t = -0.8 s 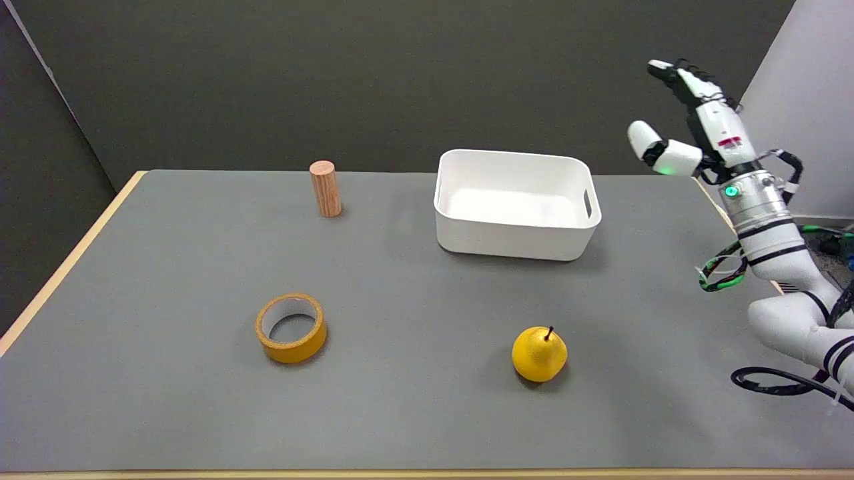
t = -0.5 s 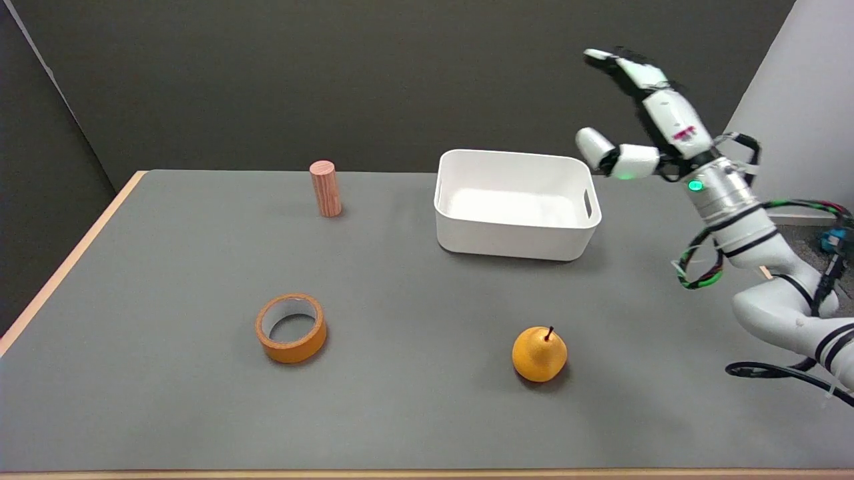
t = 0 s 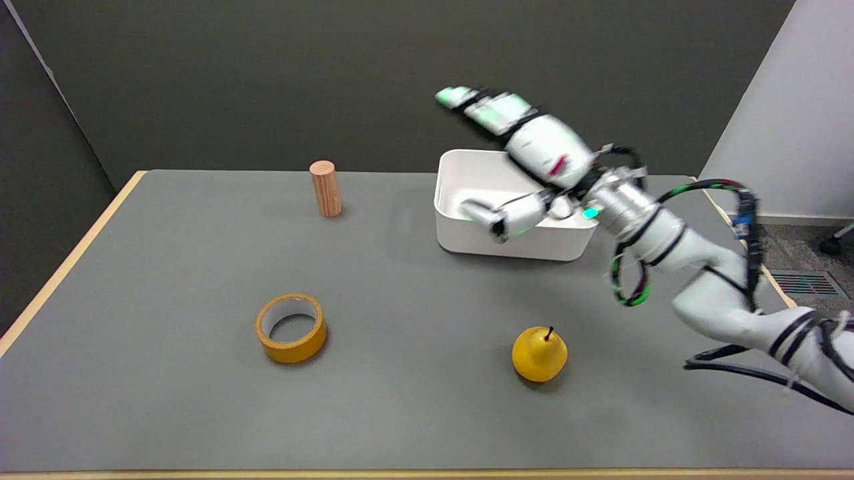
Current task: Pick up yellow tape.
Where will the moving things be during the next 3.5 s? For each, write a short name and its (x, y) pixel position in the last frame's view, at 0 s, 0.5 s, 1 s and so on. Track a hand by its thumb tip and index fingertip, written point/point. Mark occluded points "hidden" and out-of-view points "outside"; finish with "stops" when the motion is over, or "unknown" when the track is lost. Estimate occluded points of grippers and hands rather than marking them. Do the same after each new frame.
yellow tape roll: (291, 328) (291, 328) (291, 328) (291, 328) (291, 328) (295, 323) (305, 319) (309, 308)
white robot hand: (464, 207)/(439, 97) (342, 291)/(296, 188) (298, 325)/(257, 231) (254, 360)/(218, 274) (250, 366)/(219, 290) (281, 354)/(240, 289) (298, 355)/(264, 295) (298, 350)/(276, 285)

